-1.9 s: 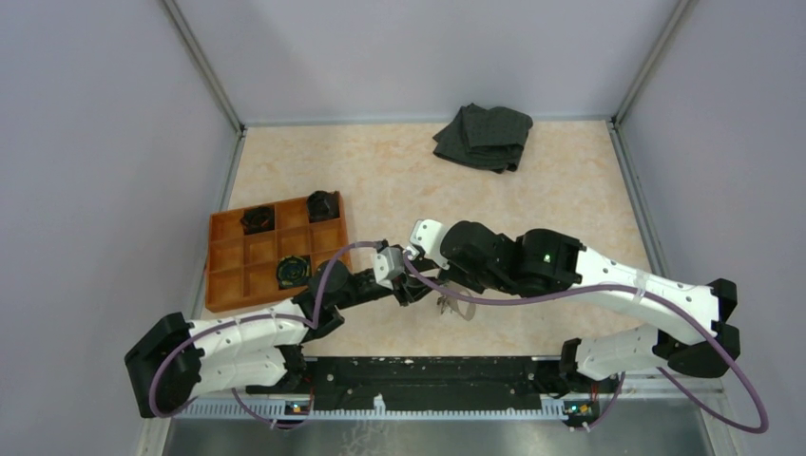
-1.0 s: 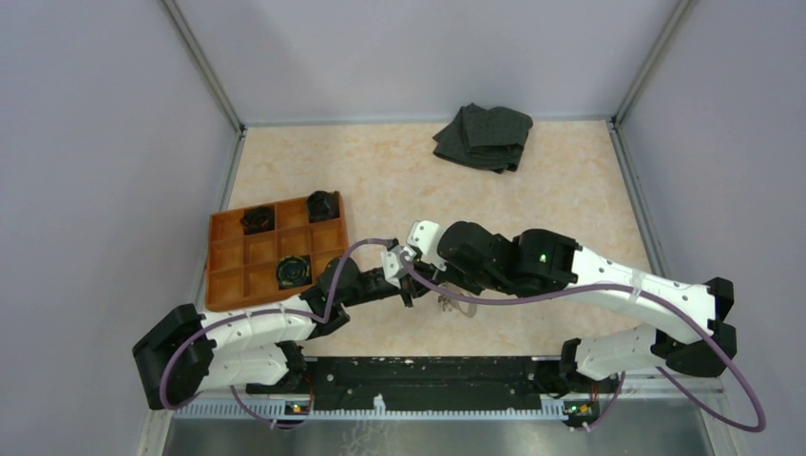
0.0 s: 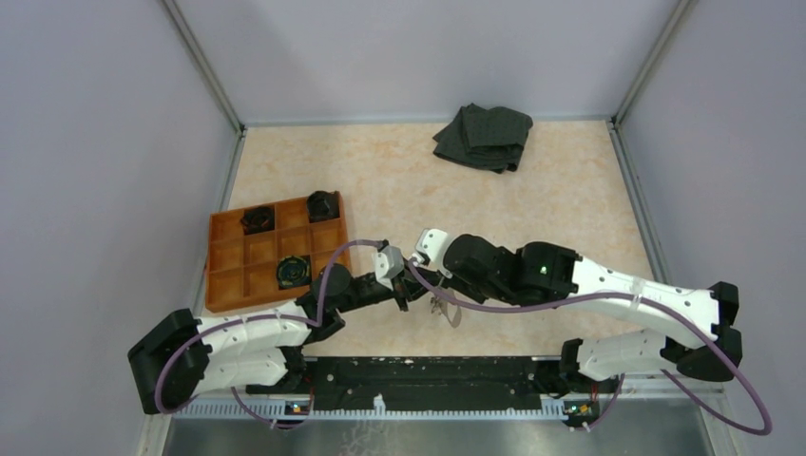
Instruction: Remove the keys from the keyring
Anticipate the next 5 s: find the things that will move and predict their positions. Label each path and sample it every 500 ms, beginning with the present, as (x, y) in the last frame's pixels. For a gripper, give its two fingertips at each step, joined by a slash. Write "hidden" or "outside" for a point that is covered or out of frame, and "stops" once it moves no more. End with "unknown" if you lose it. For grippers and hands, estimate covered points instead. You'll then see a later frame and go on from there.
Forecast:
metal keyring plate with keys: (447, 306) (447, 300) (443, 293) (440, 288) (440, 287) (438, 286) (437, 287) (439, 284) (437, 245) (435, 242) (433, 239)
robot's left gripper: (447, 276)/(447, 276) (444, 270)/(444, 270) (439, 266)/(439, 266) (435, 263)/(435, 263) (438, 262)/(438, 262) (439, 263)/(439, 263) (440, 263)/(440, 263) (413, 241)/(428, 249) (389, 231)/(403, 225) (402, 242)/(408, 233) (408, 234)/(408, 234)
robot's right gripper: (463, 278)/(464, 277) (462, 282)/(463, 282) (479, 258)/(480, 258) (494, 249)/(495, 248) (478, 245)/(495, 243) (445, 274)/(458, 262) (442, 278)/(447, 273) (443, 267)/(443, 267) (456, 231)/(456, 231) (458, 220)/(458, 221) (449, 229)/(450, 230)

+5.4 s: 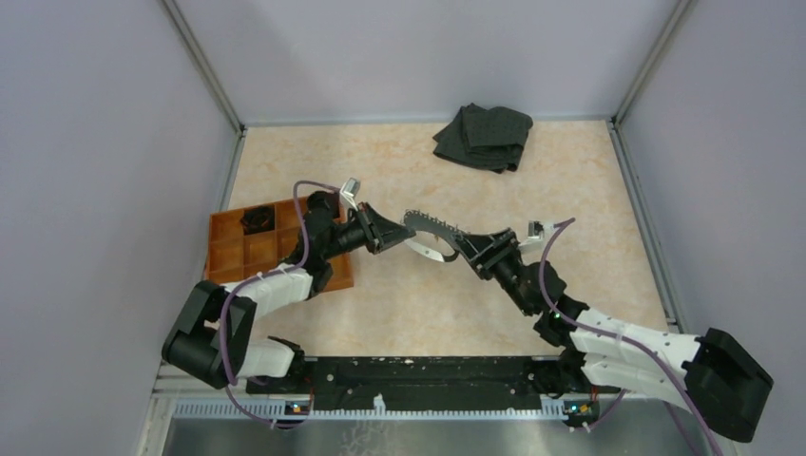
metal keyring plate with keys: (432, 237) (429, 266) (425, 290) (423, 296) (420, 294) (419, 282) (418, 264) (416, 258) (420, 248) (423, 229) (424, 217)
robot's left gripper: (414, 231)/(414, 231) (414, 256)/(414, 256) (411, 275)/(411, 275) (412, 277)/(412, 277) (415, 270)/(415, 270) (416, 264)/(417, 263) (417, 261)/(418, 259) (423, 262)/(423, 262) (424, 254)/(424, 254) (428, 236)/(428, 236) (432, 222)/(432, 222)
robot's right gripper: (452, 234)/(458, 243) (449, 268)/(458, 269) (444, 283)/(449, 278) (435, 294)/(436, 290) (432, 292)/(432, 292) (430, 277)/(430, 277) (431, 259)/(431, 259) (427, 255)/(427, 255) (440, 241)/(455, 239) (459, 261)/(471, 240) (438, 300)/(443, 272)

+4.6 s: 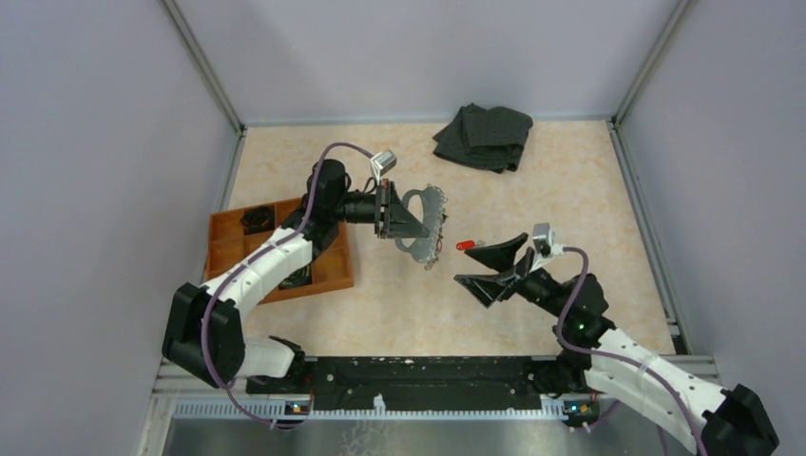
robot's right gripper: (455, 273)/(464, 250) (436, 298)/(442, 272) (431, 292)/(437, 269) (426, 288)/(432, 266) (424, 288)/(430, 266) (422, 285)/(429, 263) (423, 284)/(430, 262) (422, 281)/(430, 260) (425, 279)/(429, 264) (426, 277)/(429, 265) (427, 272)/(429, 264)

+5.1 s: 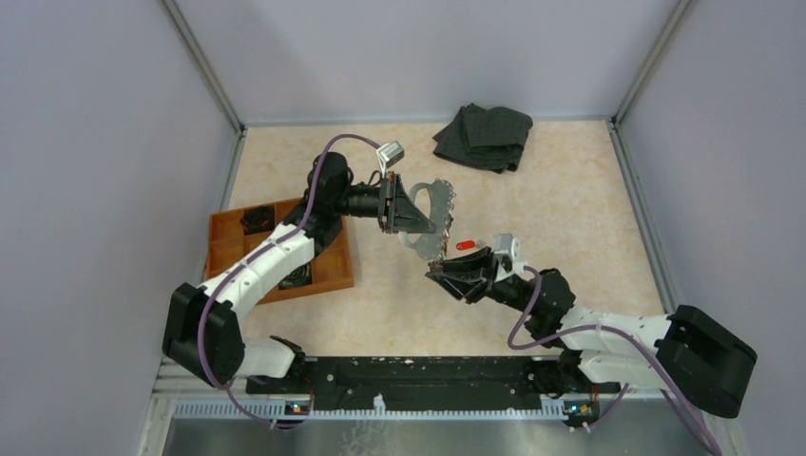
metal keyring plate with keys: (428, 222) (428, 222) (428, 223) (424, 232) (418, 243) (413, 254) (417, 262) (429, 278) (435, 292) (431, 301) (427, 309)
robot's left gripper: (435, 228)/(435, 228) (435, 229)/(435, 229) (435, 229)/(435, 229) (434, 234)/(434, 234) (422, 256)/(422, 256) (416, 261)/(420, 260) (407, 265)/(418, 263) (396, 271)/(412, 268) (393, 262)/(404, 264) (411, 266)/(416, 272) (410, 263)/(415, 274)
robot's right gripper: (426, 270)/(429, 263) (426, 268)/(427, 265) (432, 267)/(432, 266) (433, 260)/(433, 259) (438, 266)/(439, 265) (439, 264)/(439, 263) (438, 264)/(438, 263) (437, 266)/(438, 265) (435, 269)/(436, 268) (431, 280)/(432, 279) (430, 289)/(430, 288)

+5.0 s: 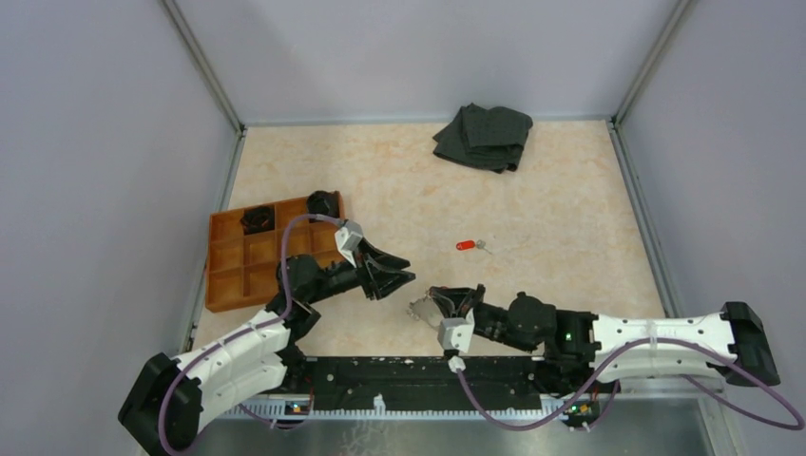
metal keyring plate with keys: (427, 310) (427, 325) (432, 336) (431, 334) (427, 333) (431, 335) (433, 328) (426, 317) (428, 320) (431, 324) (433, 327)
robot's left gripper: (410, 263)/(415, 274) (415, 273)/(416, 288) (421, 293)/(419, 310) (424, 299)/(421, 315) (426, 307)/(424, 317) (426, 314)/(426, 314) (428, 307)/(428, 307) (425, 292)/(425, 292) (429, 290)/(429, 290) (423, 274)/(423, 283) (420, 279)/(419, 292)
robot's right gripper: (430, 290)/(430, 289) (427, 302)/(427, 301) (425, 310)/(425, 309) (427, 309)/(427, 309) (427, 309)/(427, 308) (428, 306)/(428, 305) (430, 301)/(430, 300) (432, 297)/(433, 296) (433, 296)/(433, 295) (432, 297)/(432, 296) (435, 308)/(435, 307)

